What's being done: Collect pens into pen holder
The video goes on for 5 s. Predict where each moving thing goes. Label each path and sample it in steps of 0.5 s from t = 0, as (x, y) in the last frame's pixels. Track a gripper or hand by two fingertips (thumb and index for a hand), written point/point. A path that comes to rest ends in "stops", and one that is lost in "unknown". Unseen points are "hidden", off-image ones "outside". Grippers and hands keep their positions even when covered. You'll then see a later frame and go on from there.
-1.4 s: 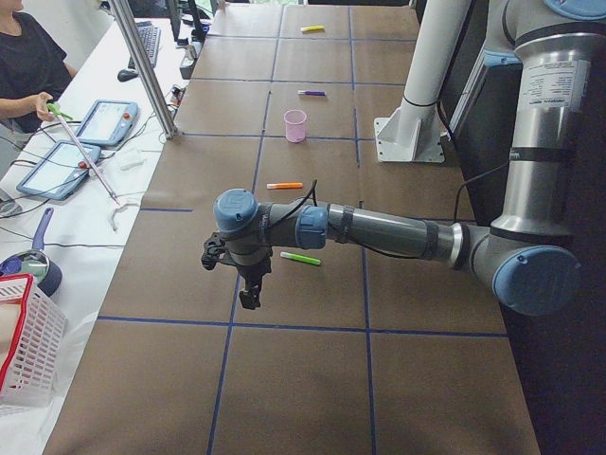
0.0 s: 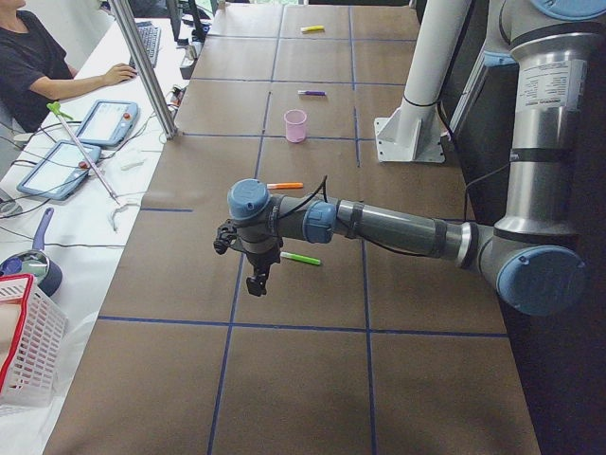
green pen: (300, 258) (300, 258) (300, 258) (300, 258) (300, 258) (300, 258) (300, 257) (297, 250) (281, 213) (274, 172) (275, 128)
hand on the left: outside outside outside (96, 48)/(104, 49) (112, 50)/(121, 49) (126, 52)/(134, 49) (125, 55)/(133, 51) (124, 57)/(132, 52) (125, 56)/(132, 51) (125, 56)/(133, 51) outside
robot's left gripper: (264, 292)/(277, 263) (270, 271)/(284, 247) (282, 259)/(295, 237) (293, 257)/(304, 236) (295, 261)/(306, 242) (297, 264)/(306, 246) (297, 264)/(306, 248) (300, 259)/(302, 255) (287, 233)/(289, 230) (265, 158)/(268, 155) (266, 114)/(268, 111)

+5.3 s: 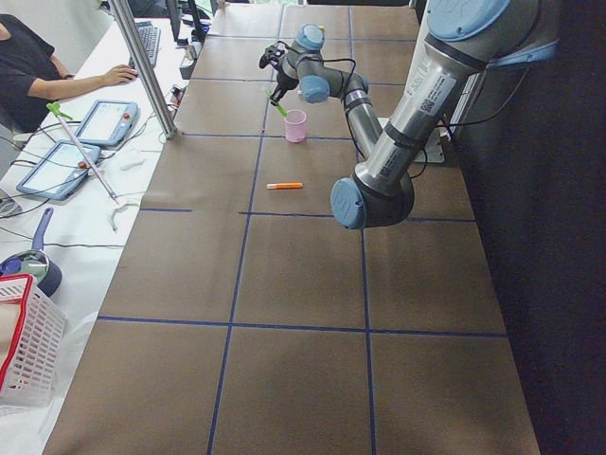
green pen: (276, 103) (282, 110) (288, 116) (294, 123) stops
hand on the right: (127, 66)/(137, 71) (106, 66)/(115, 71) (85, 65)/(93, 71) (64, 65)/(71, 71) (59, 81)/(61, 88) (55, 98)/(53, 106) stops
robot's left gripper: (274, 105)/(276, 102) (287, 101)/(289, 98) (287, 104)/(288, 102) (285, 108)/(291, 98) (271, 111)/(279, 98) (262, 125)/(270, 110) stops
robot's right gripper: (308, 4)/outside (308, 4)/outside (308, 4)/outside (310, 8)/(307, 1) (306, 17)/(304, 11) (308, 30)/(306, 23) (312, 33)/(310, 27) (314, 33)/(312, 28) (314, 33)/(313, 28) (314, 32)/(314, 31) (307, 28)/(306, 27)

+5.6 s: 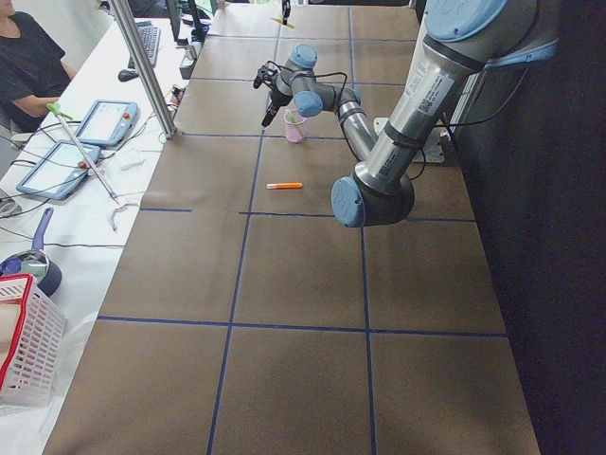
yellow pen: (282, 22) (280, 38) (278, 55) (276, 67) hidden hidden hidden hidden (294, 123) stops
robot's left gripper: (264, 126)/(272, 111) (264, 129)/(272, 114) (264, 137)/(271, 122) (266, 145)/(272, 130) (266, 147)/(273, 131) (269, 152)/(275, 136) (285, 173)/(290, 158) (286, 187)/(289, 172) (284, 192)/(286, 179) (284, 192)/(286, 181) (285, 188)/(285, 185)
robot's right gripper: (284, 28)/(283, 27) (272, 44)/(271, 43) (269, 66)/(270, 65) (280, 79)/(280, 78) (287, 94)/(287, 93) (289, 104)/(289, 103) (289, 103)/(290, 95) (293, 94)/(294, 86) (301, 91)/(301, 84) stops

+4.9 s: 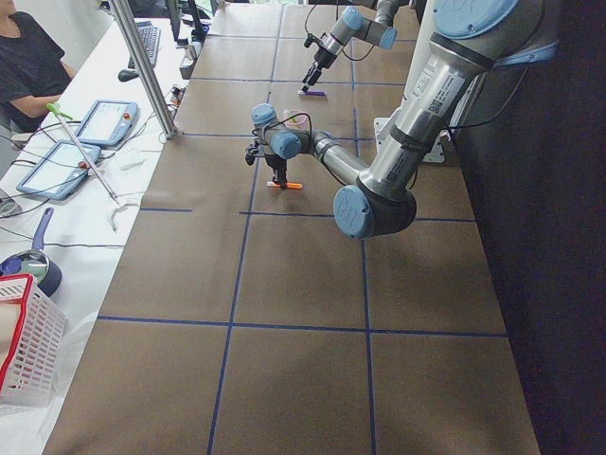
orange pen: (284, 185) (280, 166) (281, 143) (285, 117) (289, 102) (291, 118) (293, 125) stops
robot's left gripper: (285, 189)/(286, 185) (281, 177)/(282, 174) (271, 130)/(272, 126) (276, 100)/(277, 96) (287, 102)/(288, 98) (286, 111)/(288, 108) (284, 108)/(291, 93) (276, 107)/(283, 91) stops
robot's right gripper: (302, 92)/(303, 85) (302, 90)/(303, 83) (299, 84)/(300, 77) (299, 78)/(300, 71) (298, 73)/(300, 66) (298, 73)/(301, 67) (303, 83)/(306, 75) (305, 92)/(308, 84) (306, 95)/(309, 87) (309, 97)/(312, 90) (311, 99)/(314, 92)

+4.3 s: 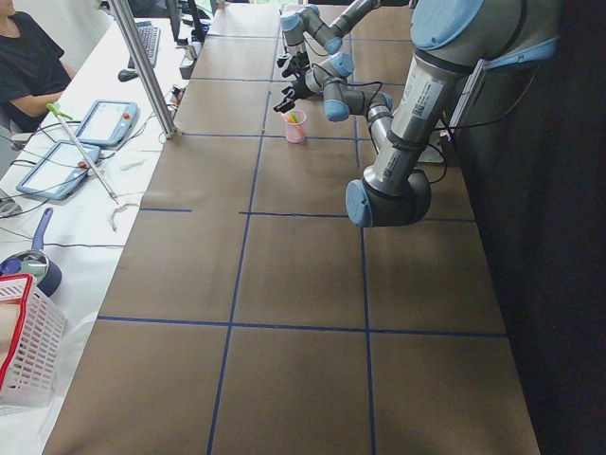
robot's left gripper: (275, 110)/(283, 94) (275, 110)/(283, 95) (275, 111)/(283, 95) (275, 111)/(283, 95) (275, 111)/(283, 95) (276, 118)/(284, 103) (275, 137)/(282, 122) (274, 140)/(281, 125) (274, 142)/(281, 126) (273, 143)/(280, 128) (266, 163)/(275, 148)
robot's right gripper: (307, 96)/(310, 88) (311, 99)/(314, 92) (312, 98)/(314, 93) (311, 96)/(312, 94) (303, 88)/(304, 86) (288, 87)/(288, 86) (287, 92)/(287, 90) (291, 97)/(291, 96) (291, 100)/(292, 98) (292, 101)/(293, 95) (288, 88)/(290, 80)

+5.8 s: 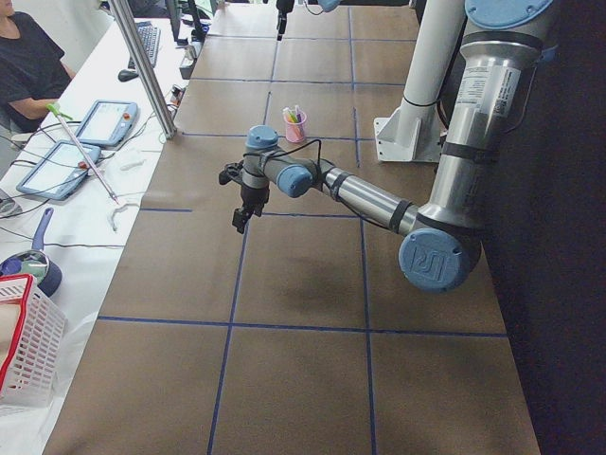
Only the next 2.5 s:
robot's left gripper: (241, 232)/(257, 216) (241, 268)/(257, 244) (264, 300)/(275, 269) (262, 305)/(271, 273) stops
robot's right gripper: (279, 43)/(279, 33) (291, 18)/(289, 10) (302, 11)/(300, 3) (308, 13)/(305, 5) stops

